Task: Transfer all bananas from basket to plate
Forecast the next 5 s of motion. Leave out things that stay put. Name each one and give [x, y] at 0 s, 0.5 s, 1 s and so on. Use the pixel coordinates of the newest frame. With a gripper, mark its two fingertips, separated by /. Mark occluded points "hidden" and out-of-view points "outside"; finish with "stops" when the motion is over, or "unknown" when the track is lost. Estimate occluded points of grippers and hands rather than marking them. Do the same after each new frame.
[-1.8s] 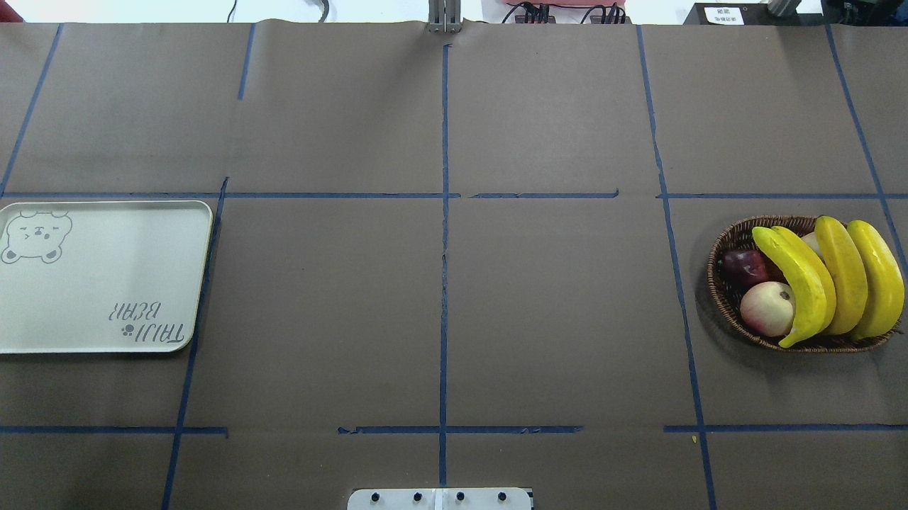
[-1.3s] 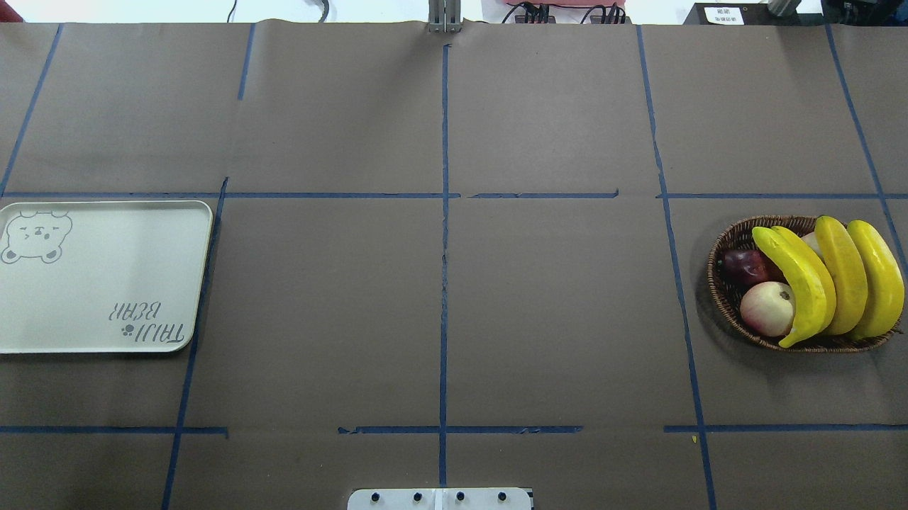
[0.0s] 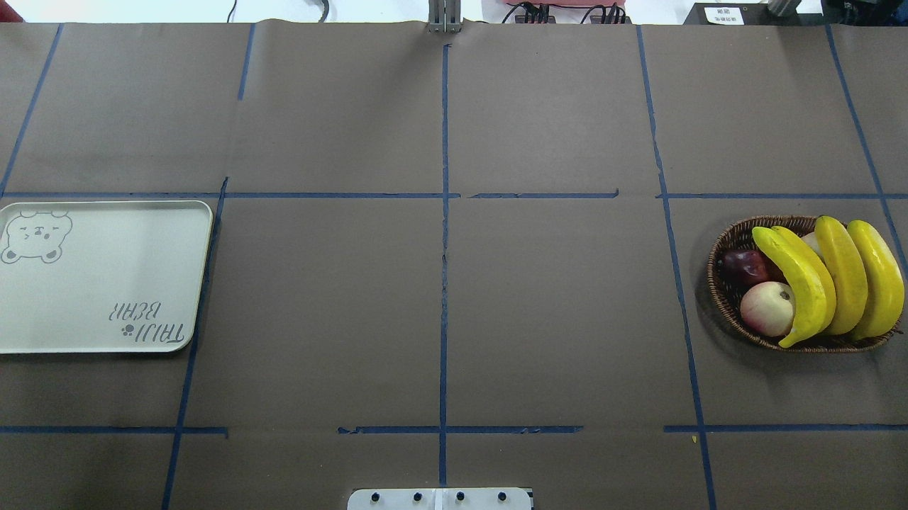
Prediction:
slender yellow banana: [799, 282] [799, 282] [799, 282] [799, 282] [799, 282] [799, 282] [799, 282] [797, 281] [793, 260] [715, 242] [578, 235]
robot's left gripper: outside outside outside outside outside outside outside outside outside outside [75, 155]/[119, 137]
robot's right gripper: outside outside outside [823, 245]/[870, 246] [794, 283]/[841, 282] [789, 303]/[832, 300] [789, 306]/[829, 303] [799, 307]/[816, 305] [812, 296]/[829, 295] [688, 230]/[704, 232] [508, 225]/[526, 228]

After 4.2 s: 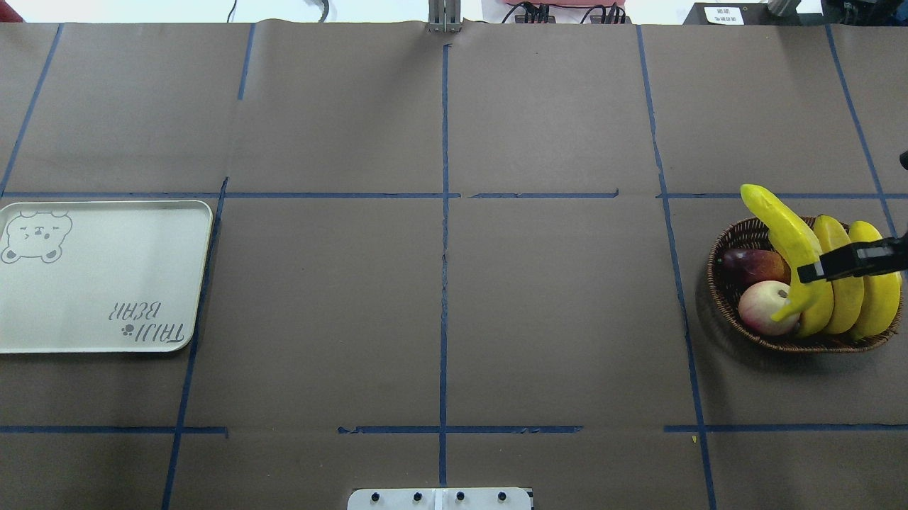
slender yellow banana: [792, 246] [654, 239] [517, 232] [440, 231] [431, 237] [431, 239] [432, 240] [435, 244] [408, 237] [225, 193] [56, 230]
robot's left gripper: outside outside/[4, 144] [143, 152]/[180, 123] [291, 157]/[316, 105] [384, 192]/[410, 139] [420, 225]/[447, 177] [431, 221]/[448, 197] [434, 218]/[446, 202] [396, 206]/[407, 191] [215, 175]/[227, 165] [61, 211]/[77, 207]
robot's right gripper: [793, 273]/[809, 273] [594, 218]/[611, 221] [467, 239]/[485, 242] [428, 269]/[447, 271] [423, 272]/[442, 274] [422, 273]/[441, 275] [423, 273]/[442, 275] [415, 273]/[450, 278] [411, 264]/[464, 273] [446, 238]/[499, 250] [525, 214]/[579, 221]

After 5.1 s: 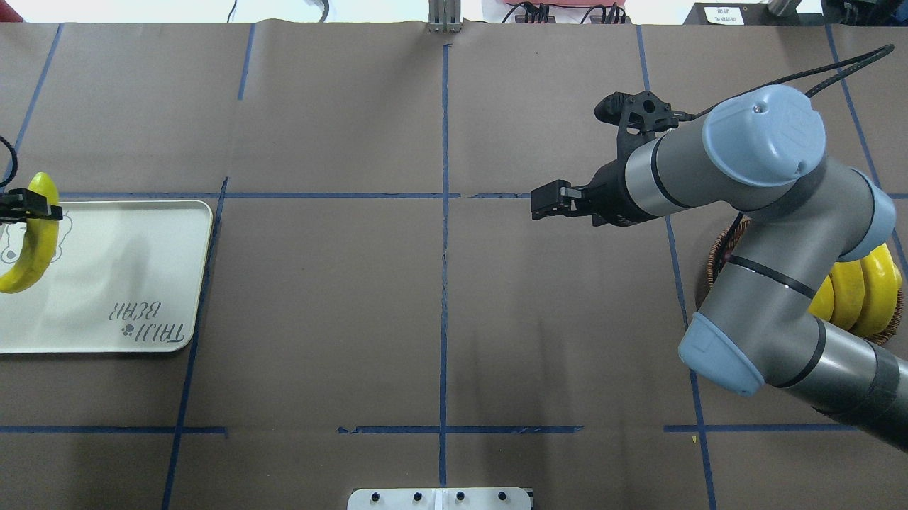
slender yellow banana: [34, 235] [35, 246] [36, 258] stops
large dark yellow banana: [841, 273] [841, 273] [841, 273] [841, 273] [841, 273] [841, 273] [841, 273] [841, 273] [841, 273] [851, 268] [862, 261]
robot's left gripper: [49, 215]/[64, 212] [12, 232]/[30, 230] outside/[43, 224] [7, 223]/[55, 214] [12, 222]/[60, 212] [23, 228]/[70, 219] [30, 226]/[77, 217] stops
robot's right gripper: [533, 214]/[588, 220] [569, 209]/[624, 212] [618, 207]/[672, 205] [725, 225]/[777, 214] [813, 241]/[870, 231] [835, 261]/[888, 252] [836, 271]/[872, 265] [830, 282]/[865, 276] [828, 286]/[861, 280] [831, 285]/[854, 281] [843, 279]/[867, 274]

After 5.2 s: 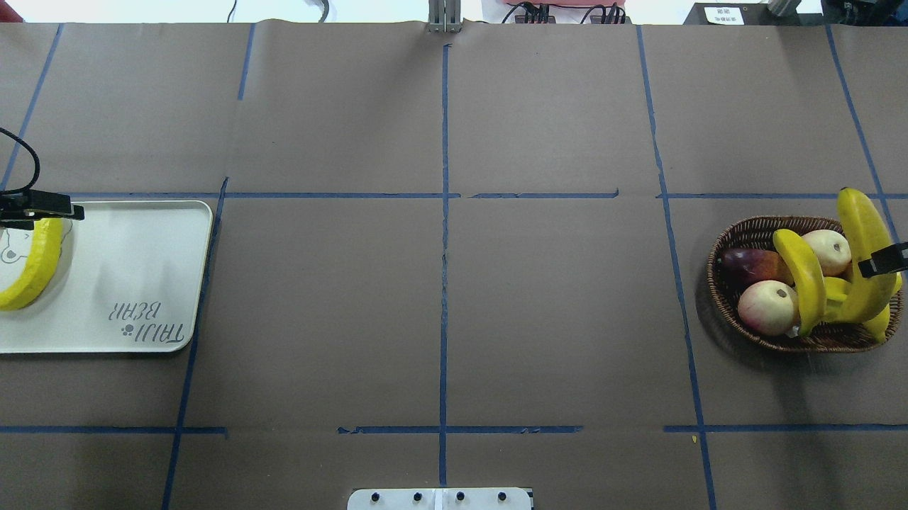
large dark yellow banana: [867, 258] [763, 224] [659, 190] [548, 201] [460, 228] [427, 252] [425, 258] [423, 265] [413, 258] [322, 250] [230, 242]
robot's left gripper: [35, 223]/[82, 214] [36, 223]/[82, 213] [64, 207]/[108, 192] [175, 160]/[203, 122] [329, 187]/[356, 139] [395, 220]/[429, 180] [425, 249]/[461, 218] [443, 242]/[456, 231] [436, 232]/[450, 220] [383, 195]/[397, 183] [220, 215]/[237, 206]
robot's right gripper: [861, 270]/[885, 266] [866, 229]/[887, 228] [686, 184]/[708, 185] [513, 209]/[536, 212] [431, 249]/[454, 252] [416, 265]/[440, 267] [412, 273]/[436, 275] [413, 277]/[438, 279] [401, 284]/[455, 287] [436, 281]/[491, 285] [534, 239]/[590, 250]

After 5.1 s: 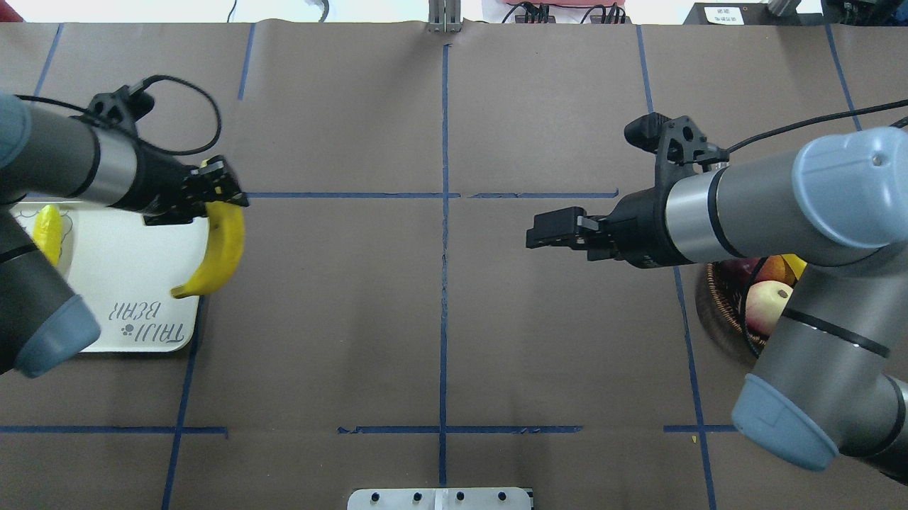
large dark yellow banana: [218, 241] [114, 264] [69, 272] stops
plump yellow banana: hidden [871, 281] [871, 281] [871, 281] [871, 281] [871, 281] [871, 281] [871, 281] [872, 278] [881, 264] [897, 225]
robot's left gripper: [200, 223]/[216, 215] [90, 251]/[110, 247] [52, 244]/[73, 242] [35, 239]/[93, 234] [39, 230]/[100, 221] [50, 223]/[112, 213] [57, 221]/[118, 210] [61, 219]/[122, 208] [62, 218]/[123, 207] [65, 216]/[125, 206] [69, 214]/[129, 204]
robot's right gripper: [547, 235]/[604, 245] [667, 236]/[726, 230] [736, 237]/[794, 228] [769, 245]/[828, 235] [814, 268]/[874, 255] [850, 283]/outside [856, 291]/outside [849, 301]/outside [852, 303]/[898, 289] [867, 292]/[895, 284] outside

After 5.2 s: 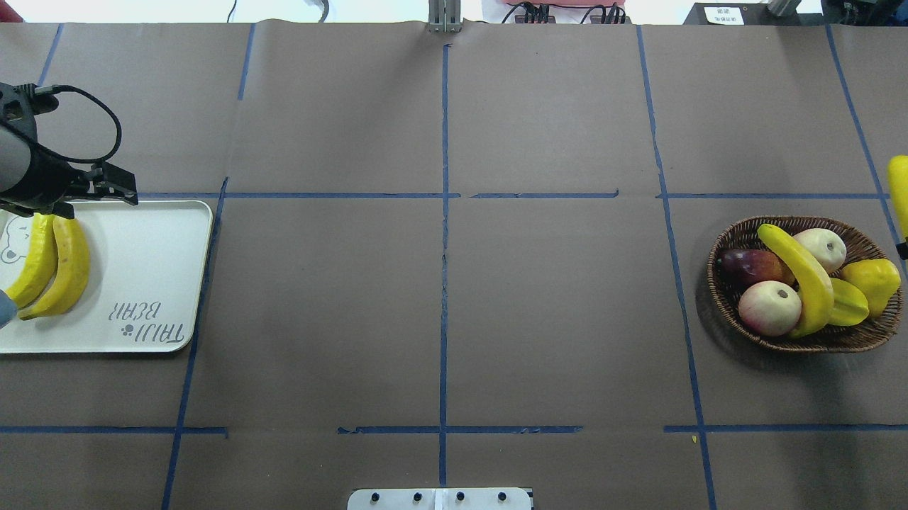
plump yellow banana: [904, 205] [773, 165] [652, 179] [515, 221] [455, 243] [445, 249] [435, 255] [431, 254] [415, 235] [293, 229] [213, 227]
robot's left gripper: [77, 210]/[137, 197] [143, 184]/[197, 161] [250, 183]/[293, 142] [327, 181]/[366, 133] [381, 194]/[423, 149] [411, 213]/[455, 171] [430, 231]/[465, 199] [442, 223]/[459, 207] [433, 209]/[450, 194] [320, 192]/[336, 179] [165, 212]/[183, 204]
robot's right gripper: [892, 247]/outside [757, 186]/[780, 186] [591, 208]/[612, 212] [454, 256]/[475, 258] [420, 279]/[441, 280] [410, 280]/[433, 281] [410, 278]/[432, 279] [408, 276]/[433, 278] [403, 268]/[450, 275] [475, 217]/[526, 233] [575, 195]/[631, 206]

